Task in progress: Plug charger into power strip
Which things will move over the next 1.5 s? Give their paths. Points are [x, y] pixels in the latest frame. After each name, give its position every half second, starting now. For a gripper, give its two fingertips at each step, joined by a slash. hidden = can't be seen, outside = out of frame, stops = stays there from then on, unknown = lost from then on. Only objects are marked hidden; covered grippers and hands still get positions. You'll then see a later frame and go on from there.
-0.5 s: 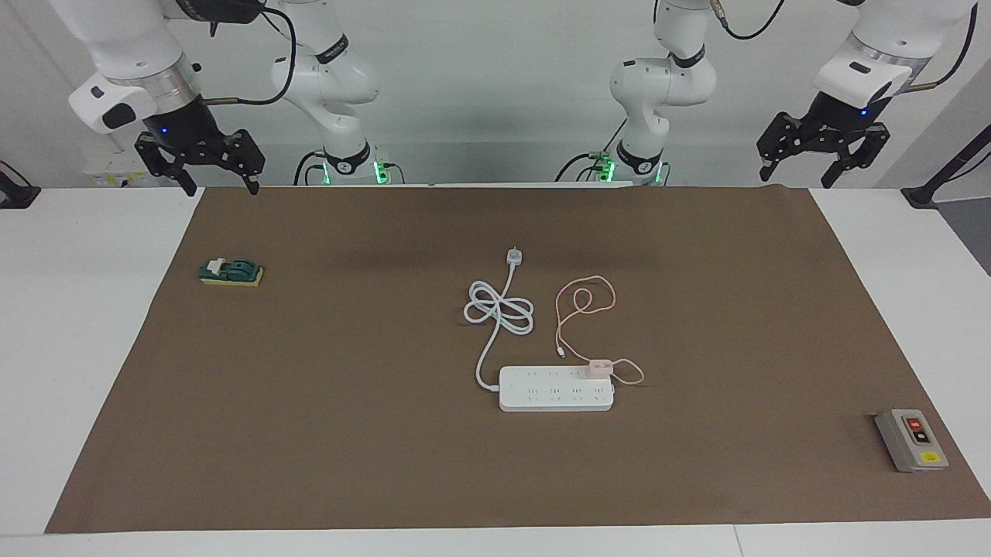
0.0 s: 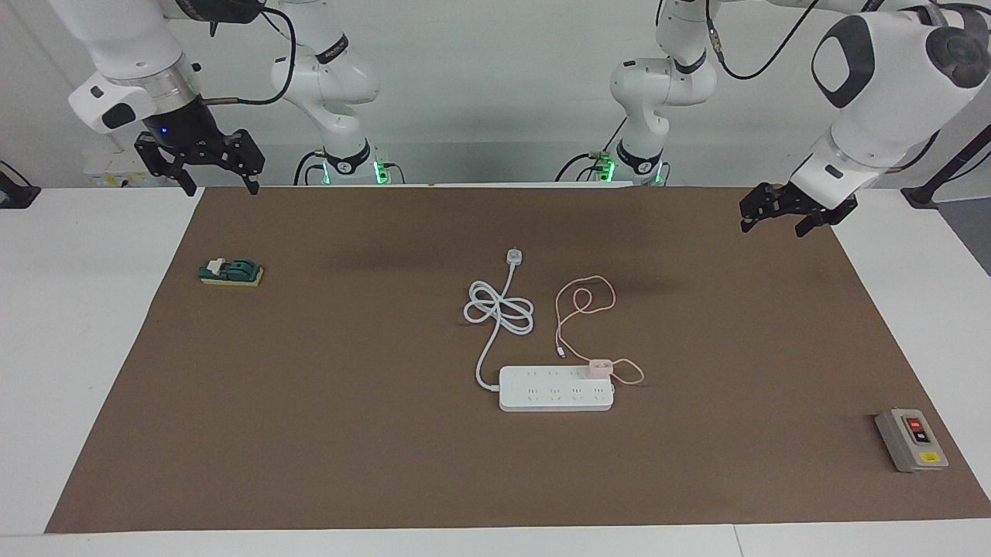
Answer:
robot's left gripper: [746, 229]/[796, 233] [735, 230]/[785, 231] [724, 225]/[775, 228] [726, 230]/[777, 232]

